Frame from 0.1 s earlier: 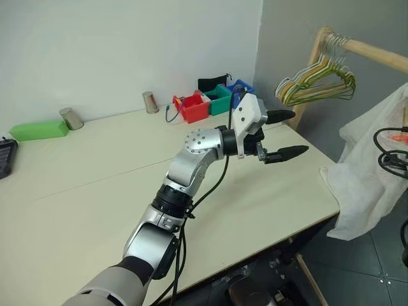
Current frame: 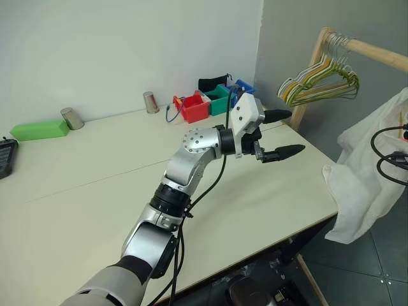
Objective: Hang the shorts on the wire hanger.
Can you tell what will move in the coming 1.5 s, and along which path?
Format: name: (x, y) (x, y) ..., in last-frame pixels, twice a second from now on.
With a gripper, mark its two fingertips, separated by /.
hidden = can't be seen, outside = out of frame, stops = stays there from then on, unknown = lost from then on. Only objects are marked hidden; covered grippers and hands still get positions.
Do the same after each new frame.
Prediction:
white shorts: (376, 166) (388, 186) (399, 207) (407, 233)
left gripper: (293, 113)/(305, 147) (237, 124)/(260, 146) (181, 134)/(215, 146) (129, 150)/(172, 153)

